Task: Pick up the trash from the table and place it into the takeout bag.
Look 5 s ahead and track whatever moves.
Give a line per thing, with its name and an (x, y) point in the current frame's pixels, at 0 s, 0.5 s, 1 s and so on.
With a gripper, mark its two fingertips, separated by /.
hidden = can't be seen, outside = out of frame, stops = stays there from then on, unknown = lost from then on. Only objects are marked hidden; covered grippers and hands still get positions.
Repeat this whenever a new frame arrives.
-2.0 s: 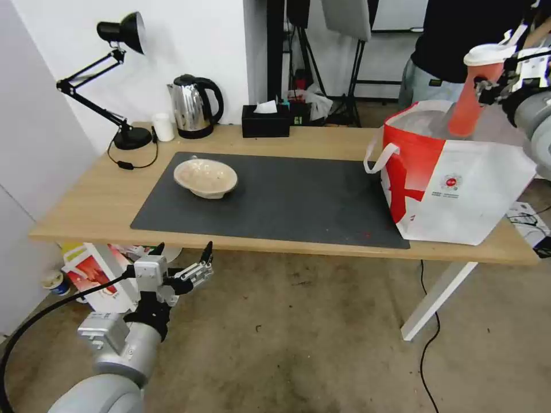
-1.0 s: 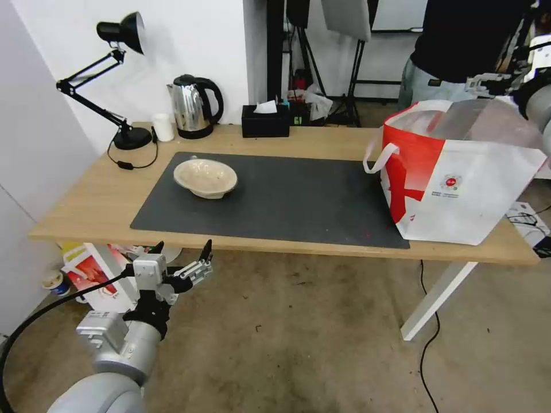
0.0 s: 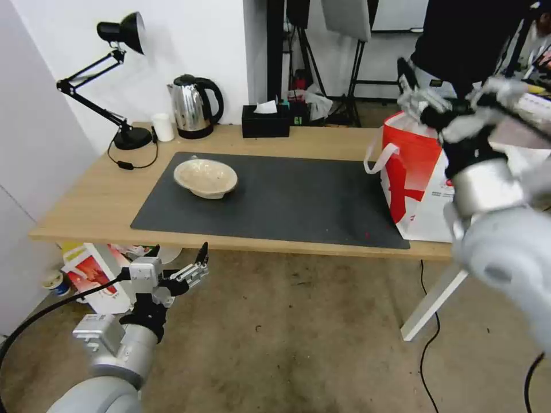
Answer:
robot's left gripper: (160, 248)/(206, 245) (160, 247)/(205, 243) (159, 249)/(204, 245) (159, 249)/(204, 245) (159, 248)/(205, 244) (159, 247)/(205, 243) (158, 247)/(204, 243) (128, 224)/(170, 211) (128, 187)/(154, 163) (157, 183)/(176, 154) (159, 189)/(175, 159)
robot's right gripper: (451, 67)/(402, 62) (463, 169)/(404, 163) (450, 210)/(389, 201) (429, 250)/(374, 240) (420, 264)/(368, 254) stops

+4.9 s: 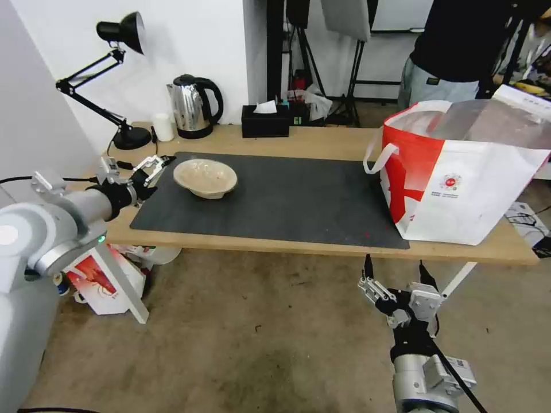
beige oval takeout bowl: (206, 178) (206, 178) (206, 178) (206, 178) (206, 178) (207, 178) (212, 176) (215, 175) (212, 173) (210, 146) (241, 72)
robot's left gripper: (158, 188)/(175, 159) (161, 188)/(178, 159) (173, 186)/(190, 159) (181, 190)/(199, 165) (187, 193)/(205, 169) (193, 192)/(211, 169) (200, 189)/(213, 173) (202, 183)/(205, 179) (196, 177)/(196, 177) (193, 152)/(193, 152) (221, 76)/(221, 76)

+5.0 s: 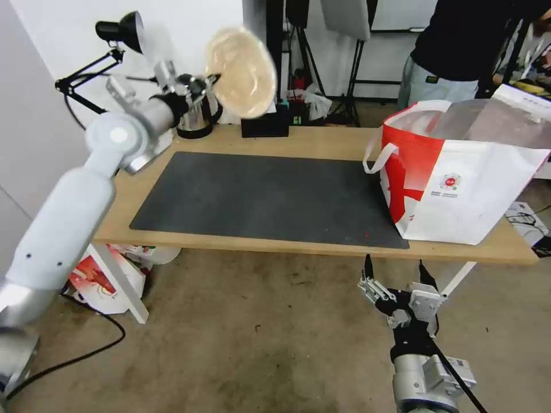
beige oval takeout bowl: (241, 72) (292, 58) (344, 44) (382, 44) (402, 65) (422, 86) (428, 100) (432, 122) (438, 157) hidden hidden
robot's left gripper: (221, 76)/(221, 76) (276, 49)/(276, 49) (331, 30)/(331, 30) (366, 33)/(366, 33) (395, 41)/(395, 41) (413, 73)/(413, 73) (403, 99)/(403, 99) (408, 106)/(413, 105) (396, 84)/(421, 78) (349, 48)/(381, 38) (237, 68)/(266, 73)

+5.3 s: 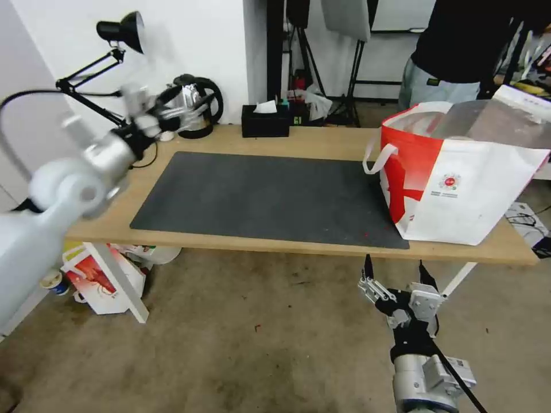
robot's left gripper: (195, 79)/(224, 87) (144, 120)/(177, 126) (127, 202)/(173, 204) (163, 242)/(207, 243) (179, 253)/(222, 258) stops

